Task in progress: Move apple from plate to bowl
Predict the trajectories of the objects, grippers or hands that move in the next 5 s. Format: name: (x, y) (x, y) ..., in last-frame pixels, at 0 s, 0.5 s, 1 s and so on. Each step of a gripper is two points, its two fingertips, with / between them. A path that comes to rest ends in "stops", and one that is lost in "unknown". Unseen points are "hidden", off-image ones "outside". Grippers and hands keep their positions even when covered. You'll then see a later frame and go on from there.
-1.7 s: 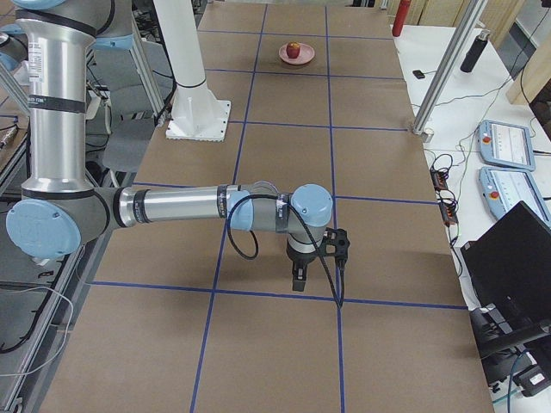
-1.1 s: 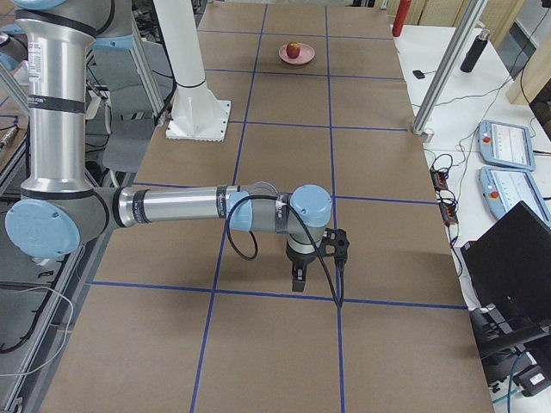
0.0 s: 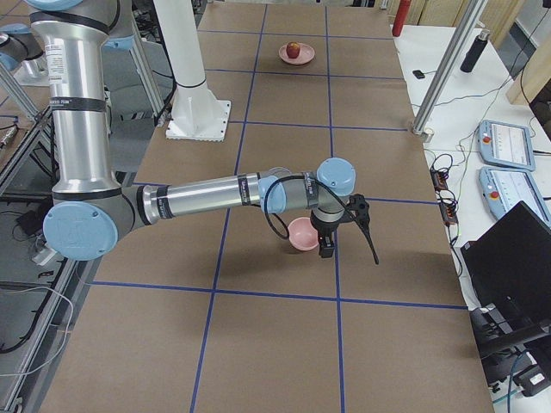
robot's left gripper: outside/(316, 2) outside/(318, 2) (321, 1)/(322, 8) (319, 11)/(321, 18) (317, 17)/(318, 25) (311, 27)/(311, 35) (305, 34)/(306, 41) (301, 39)/(301, 47) (298, 42)/(297, 50) (296, 44)/(295, 52) (295, 45)/(294, 54)
robot's right gripper: (317, 225)/(323, 253) (314, 222)/(322, 247) (307, 230)/(314, 254) (301, 237)/(307, 260) (302, 243)/(303, 247) (311, 224)/(312, 225) (324, 192)/(324, 193) (330, 170)/(330, 171) (332, 163)/(332, 164) (335, 155)/(335, 156) (333, 145)/(333, 146)

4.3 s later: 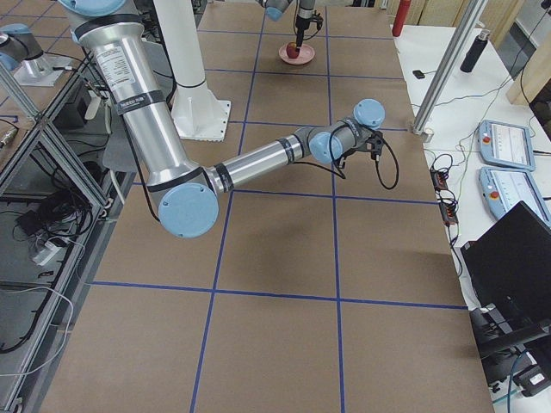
red apple: (293, 50) (293, 50) (293, 50) (292, 46) (295, 43) (303, 43) (306, 45) (307, 49) (308, 55) (311, 75) (314, 92)
robot's left gripper: (297, 43)/(296, 51) (295, 45)/(294, 54) (294, 46)/(293, 54) (291, 43)/(291, 50) (297, 39)/(298, 46) (305, 39)/(307, 47) (307, 40)/(310, 48) (312, 42)/(315, 50) (307, 52)/(311, 59) (307, 73)/(313, 80) (313, 90)/(319, 98)
robot's right gripper: (334, 158)/(334, 159) (334, 148)/(334, 149) (332, 140)/(332, 141) (327, 135)/(327, 136) (325, 129)/(325, 130) (324, 123)/(324, 123) (316, 124)/(316, 125) (315, 127)/(315, 128) (330, 116)/(329, 129) (347, 122)/(348, 140) (353, 145)/(356, 164)

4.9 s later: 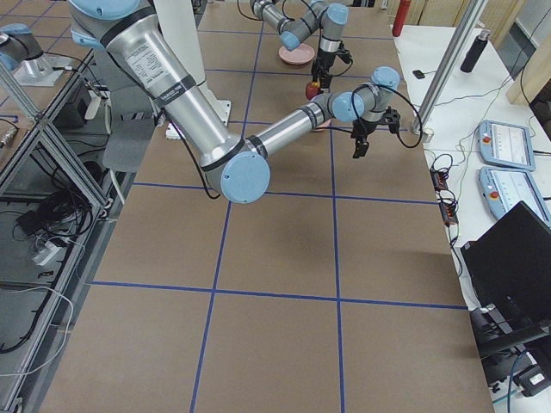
red apple: (313, 90) (314, 99) (315, 108) (315, 115) stops
robot's left gripper: (313, 87)/(319, 95) (314, 101)/(320, 110) (317, 107)/(323, 116) (315, 110)/(321, 120) (320, 101)/(326, 112) (324, 62)/(326, 71) (323, 20)/(321, 31) outside/(323, 3) outside outside outside
robot's right gripper: (352, 138)/(355, 157) (353, 159)/(357, 179) (356, 163)/(359, 183) (357, 163)/(361, 183) (356, 167)/(360, 188) (350, 203)/(359, 224) (341, 228)/(348, 254) (332, 249)/(334, 278) (326, 255)/(326, 285) (325, 256)/(323, 285) (322, 253)/(320, 281)

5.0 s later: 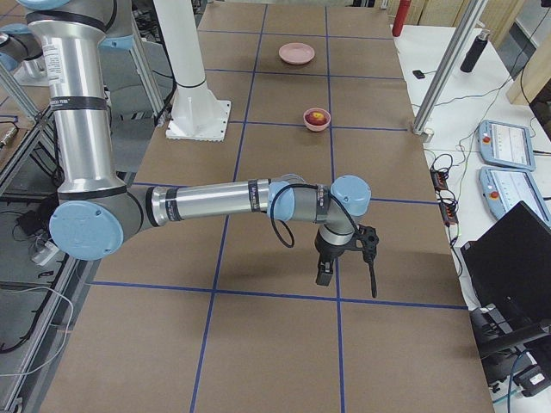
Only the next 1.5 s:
robot's right gripper: (322, 253)/(320, 281) (315, 258)/(312, 286) (312, 261)/(309, 289) (311, 261)/(309, 290)

